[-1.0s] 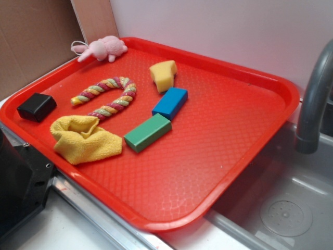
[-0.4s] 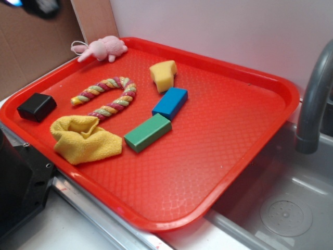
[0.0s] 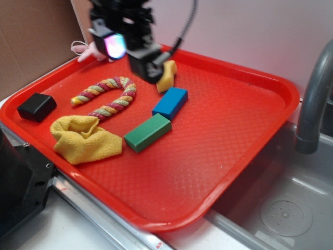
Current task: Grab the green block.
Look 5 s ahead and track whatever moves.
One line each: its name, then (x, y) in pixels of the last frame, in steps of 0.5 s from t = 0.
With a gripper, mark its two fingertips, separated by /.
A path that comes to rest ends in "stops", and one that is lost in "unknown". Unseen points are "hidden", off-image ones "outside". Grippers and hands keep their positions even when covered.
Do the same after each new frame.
green block: (148, 133) (148, 133) (148, 133) (148, 133) (148, 133) (148, 133) (148, 133) (149, 134) (150, 135) (124, 111) (87, 43)
yellow cloth: (84, 140) (84, 140) (84, 140) (84, 140) (84, 140) (84, 140) (84, 140) (85, 141) (85, 141) (76, 133) (99, 130)
black robot gripper: (114, 59)/(148, 82) (111, 59)/(147, 80) (108, 60)/(146, 80) (92, 78)/(126, 99) (76, 95)/(106, 118) (69, 99)/(101, 122) (79, 109)/(110, 137) (112, 124)/(143, 153) (137, 129)/(169, 157) (117, 104)/(146, 126) (92, 79)/(119, 98)

